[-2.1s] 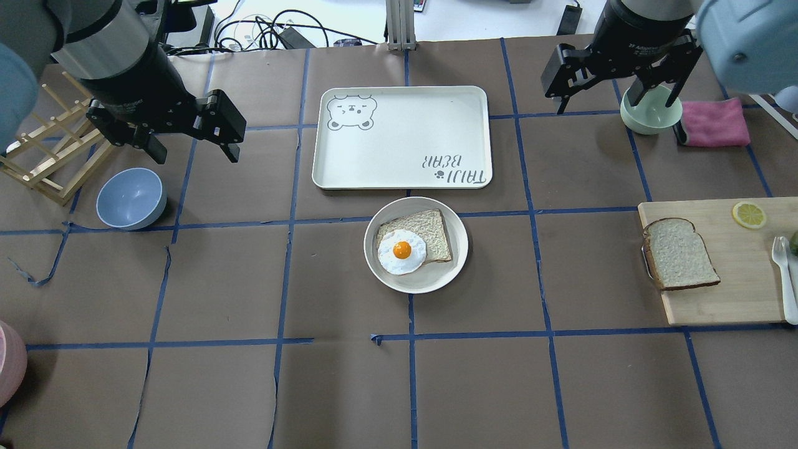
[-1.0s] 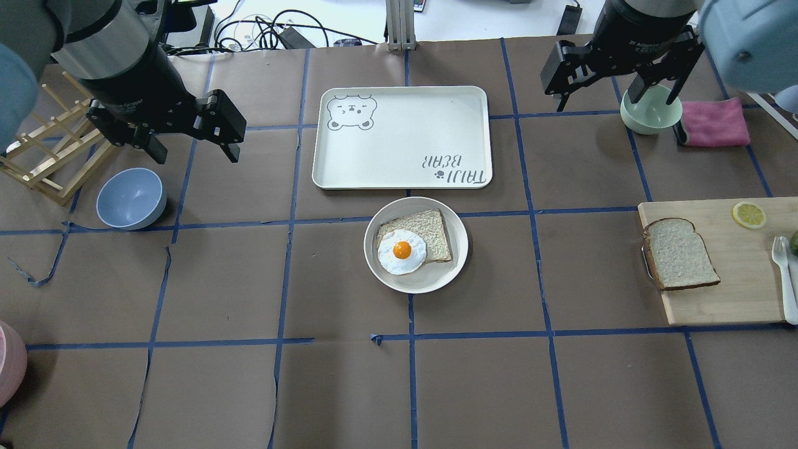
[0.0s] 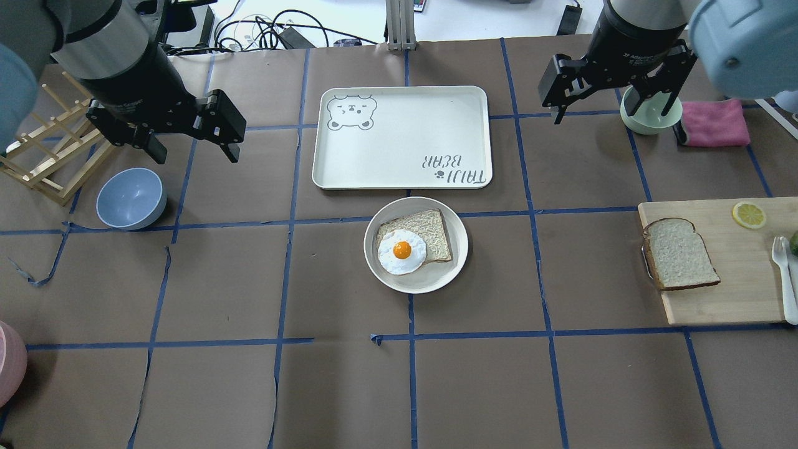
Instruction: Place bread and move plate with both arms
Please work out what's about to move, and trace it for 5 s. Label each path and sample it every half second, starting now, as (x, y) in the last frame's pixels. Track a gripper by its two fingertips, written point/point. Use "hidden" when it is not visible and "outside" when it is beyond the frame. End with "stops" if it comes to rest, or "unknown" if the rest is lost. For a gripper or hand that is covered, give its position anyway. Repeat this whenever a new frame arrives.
robot's right gripper: (558, 118)/(625, 111) (566, 134)/(632, 126) (612, 192)/(676, 183) (639, 260)/(699, 253) (647, 290)/(704, 285) (647, 288)/(701, 280) (658, 292)/(708, 282) (659, 291)/(704, 282) (654, 290)/(697, 280) (661, 290)/(693, 283) (671, 288)/(681, 286)

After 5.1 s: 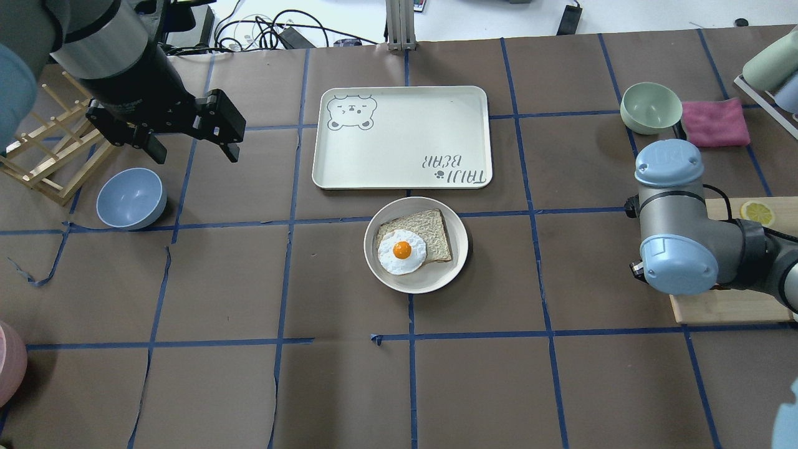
bread slice with dark crust: hidden (683, 254) (663, 226) (603, 204) (549, 200) hidden hidden hidden hidden (419, 246) (419, 246)
robot's right gripper: (671, 288)/(680, 286) (669, 276)/(673, 275) (656, 241)/(660, 241) (600, 210)/(604, 209) (507, 224)/(511, 223) (432, 249)/(436, 248) (413, 261)/(417, 261) (411, 264)/(416, 263) (385, 248)/(421, 246) (401, 196)/(456, 193) (479, 128)/(541, 118)

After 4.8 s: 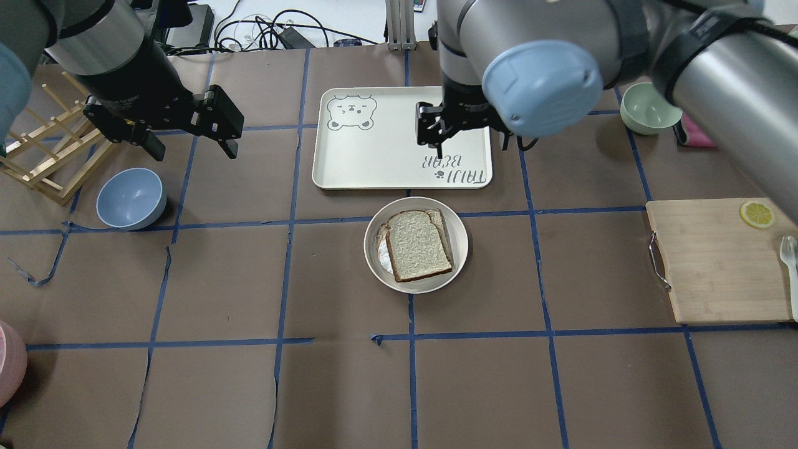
bread slice with dark crust: (419, 246) (419, 246) (419, 246) (419, 246) (419, 246) (418, 245) (415, 243) (411, 240) (407, 215) (401, 161) (399, 140)
round white plate: (416, 244) (416, 244) (416, 244) (416, 244) (416, 244) (416, 244) (413, 241) (410, 239) (407, 214) (402, 160) (400, 139)
pale bread slice: (416, 238) (416, 238) (416, 238) (416, 238) (416, 238) (416, 238) (413, 236) (410, 234) (407, 208) (402, 155) (400, 134)
fried egg: (401, 251) (401, 251) (401, 251) (401, 251) (401, 251) (401, 250) (398, 248) (395, 245) (392, 221) (387, 168) (385, 146)
robot's left gripper: (165, 156)/(232, 153) (171, 161)/(236, 158) (232, 209)/(285, 202) (290, 254)/(332, 240) (324, 266)/(358, 252) (346, 270)/(374, 257) (356, 268)/(374, 260) (364, 259)/(366, 259) (362, 239)/(364, 238) (357, 182)/(358, 181) (357, 142)/(358, 141)
robot's right gripper: (441, 154)/(500, 147) (519, 105)/(586, 91) (561, 93)/(631, 78) (569, 106)/(637, 98) (565, 108)/(632, 101) stops

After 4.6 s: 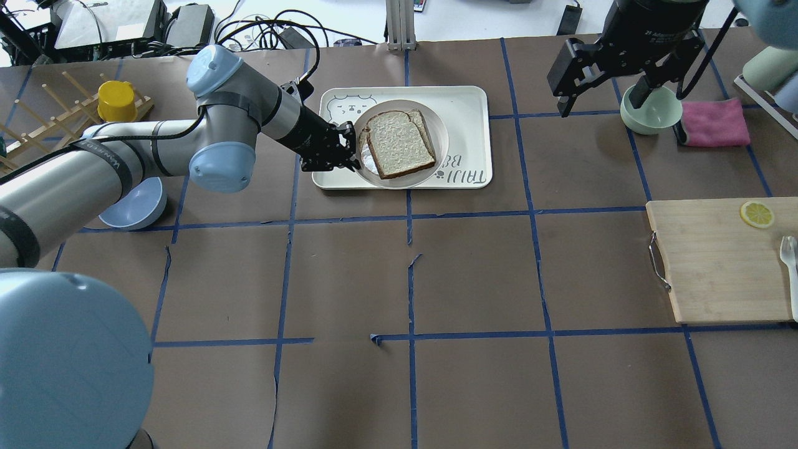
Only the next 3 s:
fried egg: (385, 151) (385, 144) (385, 137) stops
robot's left gripper: (355, 166)/(357, 165) (358, 141)/(359, 140) (352, 149)/(358, 145) (329, 145)/(361, 123) (296, 143)/(340, 118) (216, 168)/(280, 151) (196, 166)/(262, 158)

